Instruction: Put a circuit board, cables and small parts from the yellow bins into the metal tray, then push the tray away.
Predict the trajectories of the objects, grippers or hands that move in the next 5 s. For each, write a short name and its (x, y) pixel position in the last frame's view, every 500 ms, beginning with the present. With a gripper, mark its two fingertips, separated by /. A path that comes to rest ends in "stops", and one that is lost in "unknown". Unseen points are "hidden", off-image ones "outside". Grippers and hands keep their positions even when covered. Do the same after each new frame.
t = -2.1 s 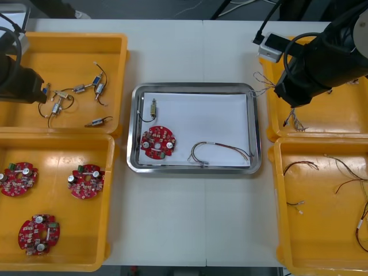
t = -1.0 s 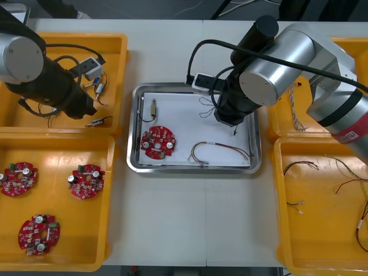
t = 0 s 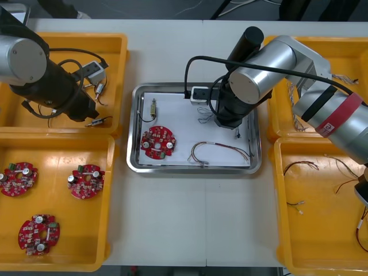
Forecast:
small blue and silver solenoid with wire: (98, 122) (98, 122) (98, 122) (98, 122) (98, 122) (98, 122) (98, 121) (98, 121) (98, 117) (94, 102) (100, 100)
robot's left gripper: (97, 115)/(87, 104) (97, 115)/(87, 104) (103, 119)/(93, 108) (106, 123)/(96, 112) (105, 123)/(95, 112) (103, 129)/(94, 119) (100, 128)/(95, 122) (100, 127)/(97, 124) (99, 123)/(96, 120) (91, 108)/(87, 105) (81, 100)/(77, 97)
robot's right gripper: (219, 115)/(219, 115) (215, 122)/(217, 106) (224, 111)/(227, 95) (238, 101)/(244, 86) (263, 90)/(277, 80) (296, 75)/(314, 70) (326, 85)/(347, 83) (355, 102)/outside (366, 112)/outside (364, 124)/outside (362, 126)/outside

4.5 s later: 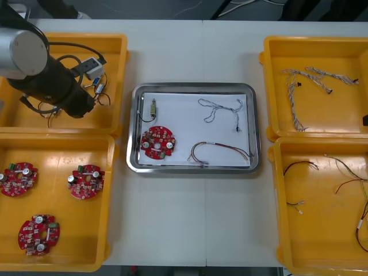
small blue and silver solenoid with wire: (94, 102) (100, 100) (106, 97) (110, 95) hidden hidden (164, 109) (164, 111) stops
robot's left gripper: (91, 108)/(87, 105) (81, 100)/(77, 97) (92, 96)/(86, 95) (123, 95)/(117, 95) (155, 92)/(149, 92) (170, 103)/(164, 103) (170, 112)/(164, 111) (167, 114)/(162, 113) (167, 114)/(162, 114) (168, 115)/(163, 115) (171, 115)/(161, 114)

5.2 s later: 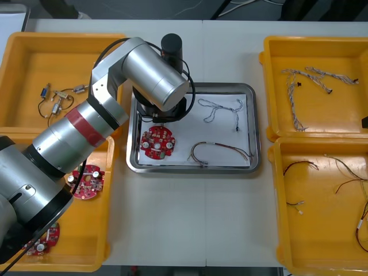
robot's left gripper: (171, 115)/(161, 114) (169, 107)/(158, 107) (151, 92)/(138, 92) (99, 79)/(82, 78) (71, 110)/(52, 106) (69, 117)/(50, 113) stops
robot's right gripper: (363, 126)/outside (363, 126)/outside (363, 126)/outside (363, 126)/outside (363, 126)/outside (363, 126)/outside (351, 132)/outside (306, 156)/(325, 147) (277, 179)/(292, 164) (249, 181)/(260, 163) (223, 176)/(230, 156)

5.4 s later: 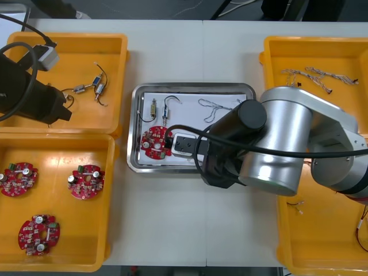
grey twisted wire cable: (221, 113) (221, 113) (221, 113) (221, 112) (220, 110) (219, 109) (219, 101) (221, 90) (222, 81) (223, 72) (223, 65)
small blue and silver solenoid with wire: (167, 111) (167, 111) (167, 111) (167, 110) (166, 108) (165, 106) (166, 97) (169, 85) (170, 75) (172, 66) (173, 58)
metal tray with white liner: (194, 128) (194, 128) (194, 128) (193, 127) (192, 125) (191, 124) (191, 115) (193, 102) (194, 92) (195, 81) (195, 73)
round red circuit board: (158, 143) (158, 143) (158, 143) (157, 141) (156, 139) (155, 137) (156, 128) (158, 115) (159, 104) (160, 93) (161, 85)
small yellowish solenoid with wire: (151, 110) (151, 110) (151, 110) (150, 109) (149, 107) (148, 105) (150, 97) (152, 85) (154, 75) (156, 65) (157, 58)
robot's right gripper: (206, 172)/(210, 152) (199, 175)/(201, 156) (198, 184)/(199, 165) (193, 186)/(194, 167) (191, 179)/(191, 173) (187, 172)/(187, 167) (188, 159)/(188, 154) (189, 142)/(189, 138) (190, 131)/(191, 126) (191, 118)/(191, 114) (190, 111)/(190, 106)

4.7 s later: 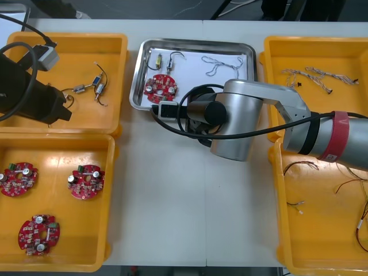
grey twisted wire cable: (223, 68) (223, 62) (224, 57) (223, 51) (225, 45) (226, 42) stops
small blue and silver solenoid with wire: (173, 62) (173, 56) (174, 50) (173, 46) (177, 40) (178, 37) stops
metal tray with white liner: (195, 77) (195, 70) (197, 64) (196, 59) (199, 52) (199, 50) stops
round red circuit board: (160, 89) (162, 82) (163, 75) (162, 71) (166, 64) stops
small yellowish solenoid with wire: (156, 62) (158, 56) (159, 49) (158, 45) (161, 39) stops
robot's right gripper: (190, 114)/(191, 110) (191, 107)/(191, 103) (191, 100)/(192, 96) (191, 95)/(191, 90) (194, 85)/(194, 81) (195, 84)/(195, 80) (191, 92)/(192, 77) (190, 110)/(190, 93) (187, 127)/(186, 109) (189, 137)/(190, 118) (210, 114)/(216, 94)

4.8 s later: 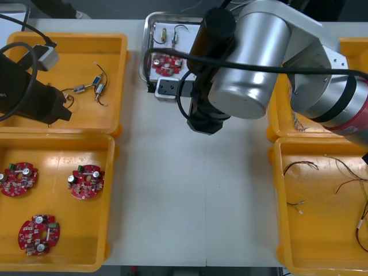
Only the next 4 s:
robot's right gripper: (196, 123)/(201, 103) (234, 102)/(244, 84) (270, 95)/(289, 85) (305, 101)/(326, 98) (338, 114)/(360, 116) (341, 127)/(363, 129) (342, 130)/(364, 132) stops

